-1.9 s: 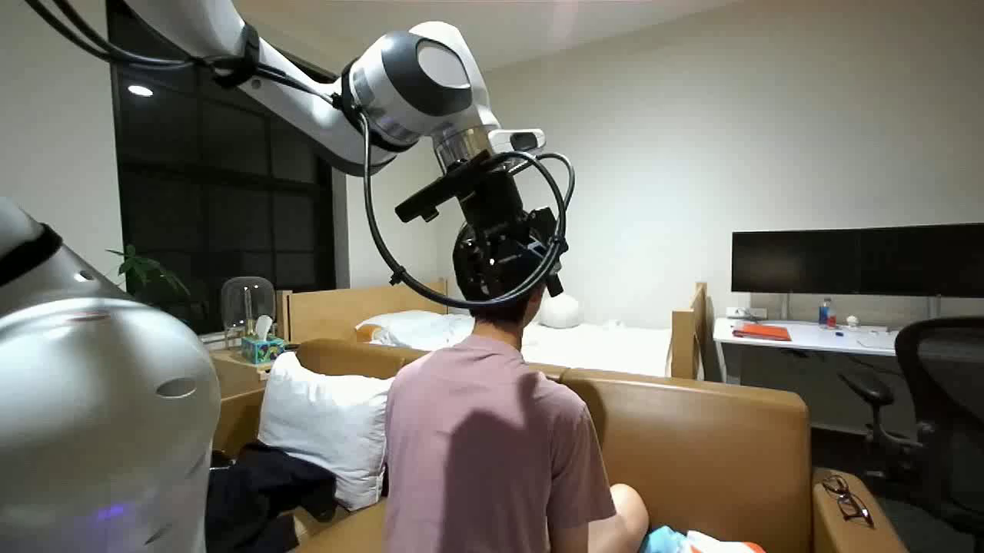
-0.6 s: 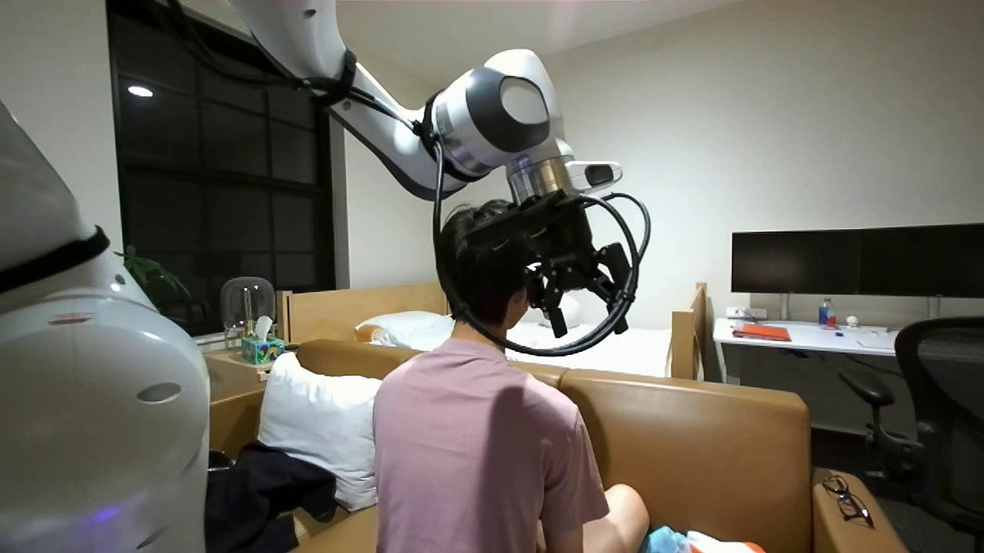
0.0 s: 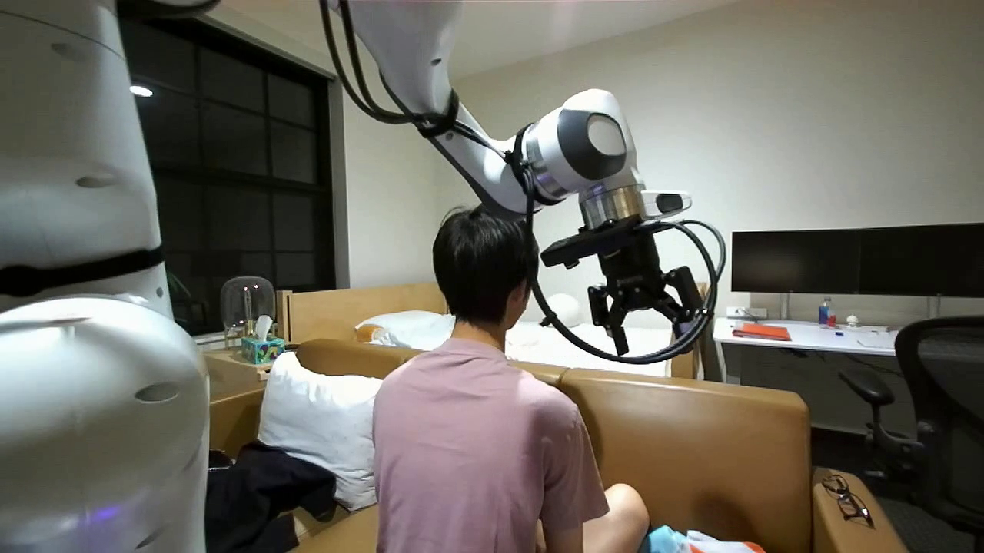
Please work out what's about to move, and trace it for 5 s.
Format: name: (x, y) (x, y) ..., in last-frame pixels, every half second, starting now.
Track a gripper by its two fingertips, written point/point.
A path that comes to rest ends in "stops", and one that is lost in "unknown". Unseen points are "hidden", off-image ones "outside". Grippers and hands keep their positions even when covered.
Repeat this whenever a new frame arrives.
gripper: (684, 352)/(627, 354) (699, 349)/(641, 353) (698, 348)/(641, 352) (697, 351)/(645, 354) (700, 392)/(652, 388) (728, 419)/(678, 413) (730, 416)/(680, 410) (723, 429)/(674, 421) (728, 484)/(678, 472) (749, 518)/(696, 504) (755, 511)/(702, 498)

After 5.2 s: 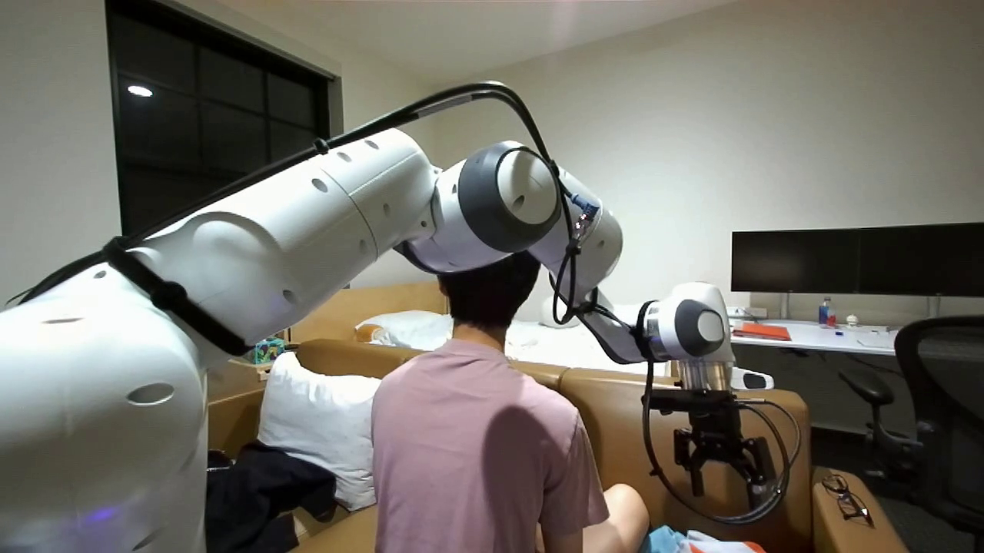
gripper: (755, 511)/(702, 497) outside/(699, 541) outside outside outside outside outside outside outside outside outside

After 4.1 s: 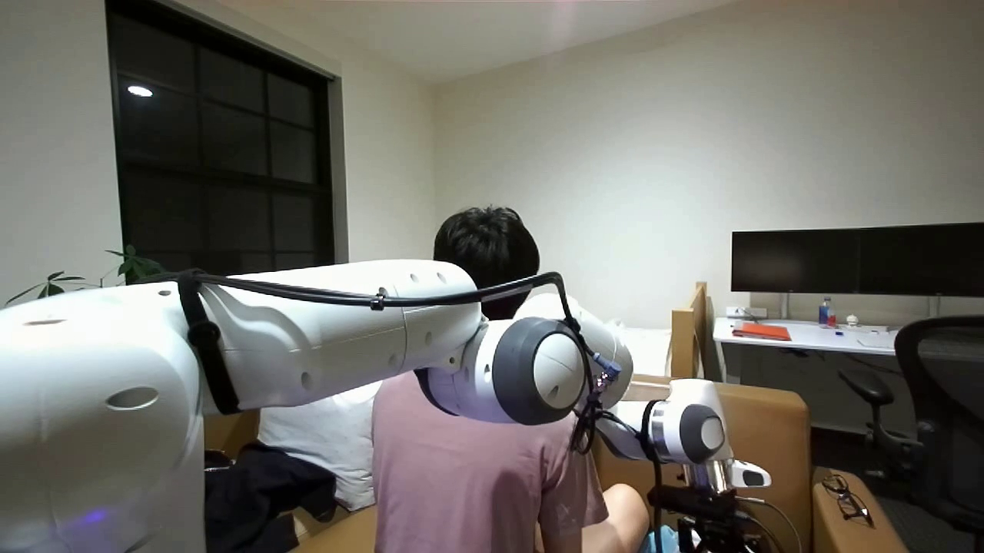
orange, white and blue striped towel: (701, 545) (701, 545) (701, 545) (701, 545) (702, 544) (705, 543) (710, 538) (713, 531) (688, 521) (667, 514) (664, 512)
gripper: outside outside outside outside outside outside outside (692, 541)/(689, 539) (665, 516)/(662, 514) (637, 498)/(634, 496) (637, 498)/(633, 496)

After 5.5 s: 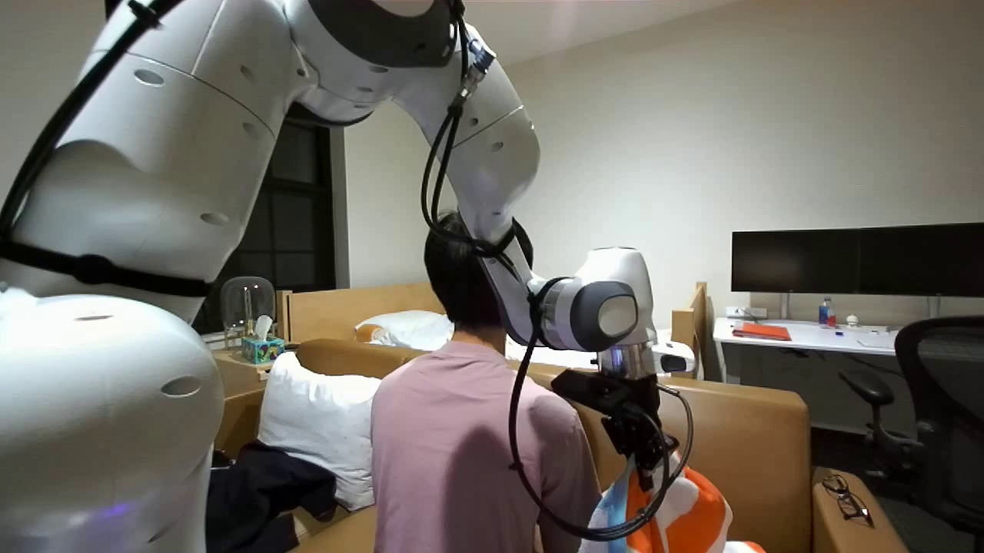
orange, white and blue striped towel: (663, 512) (650, 492) (638, 473) (605, 468) (573, 464) (554, 466) (540, 467) (540, 469) (537, 471) (523, 468) (499, 455)
gripper: (644, 489)/(641, 487) (662, 427)/(659, 426) (627, 378)/(624, 377) (556, 363)/(554, 362) (540, 349)/(538, 348) (498, 350)/(495, 350) (484, 360)/(482, 360) (483, 364)/(481, 364) (470, 379)/(468, 378) (451, 372)/(450, 372) (416, 357)/(414, 357)

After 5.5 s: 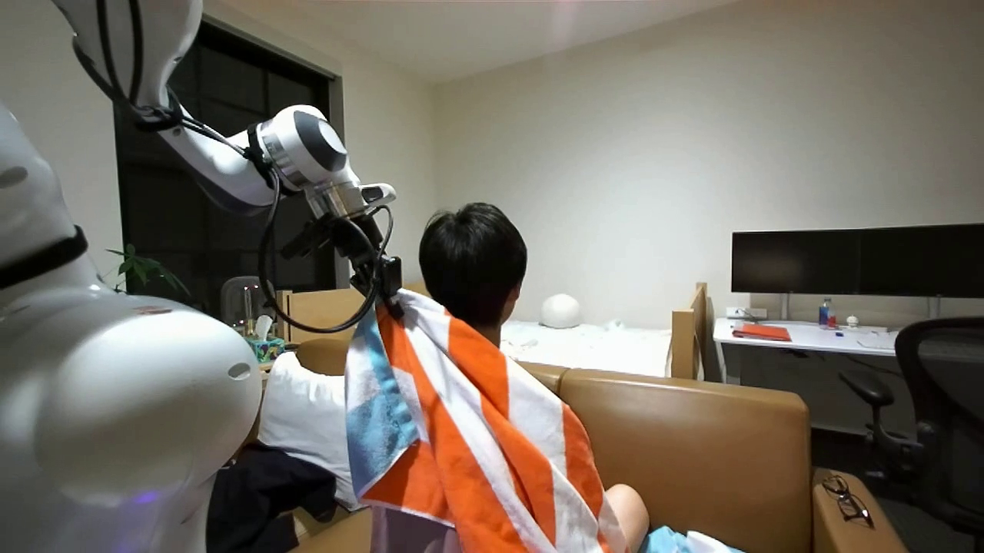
gripper: (400, 317)/(398, 317) (397, 316)/(395, 316) (397, 316)/(395, 316) (395, 314)/(393, 315) (378, 287)/(376, 288) (377, 282)/(375, 284) (377, 287)/(375, 289) (378, 289)/(376, 290) (378, 291)/(376, 292) (381, 290)/(378, 292) (360, 302)/(358, 303)

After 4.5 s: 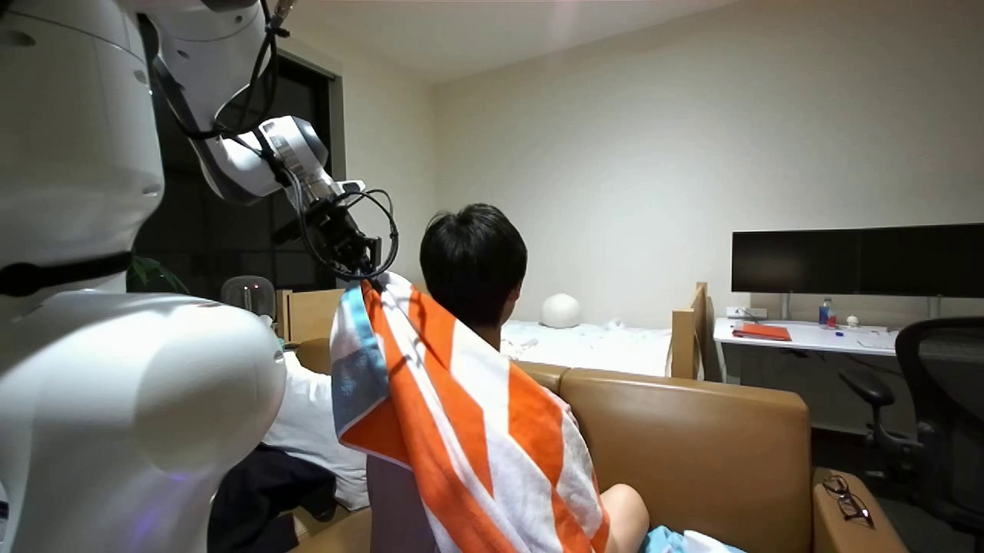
gripper: (380, 291)/(378, 292) (360, 303)/(357, 303) (361, 303)/(358, 304) (361, 303)/(358, 304) (363, 306)/(360, 307) (363, 306)/(360, 307) (365, 306)/(362, 307) (366, 305)/(363, 306) (354, 290)/(351, 291) stops

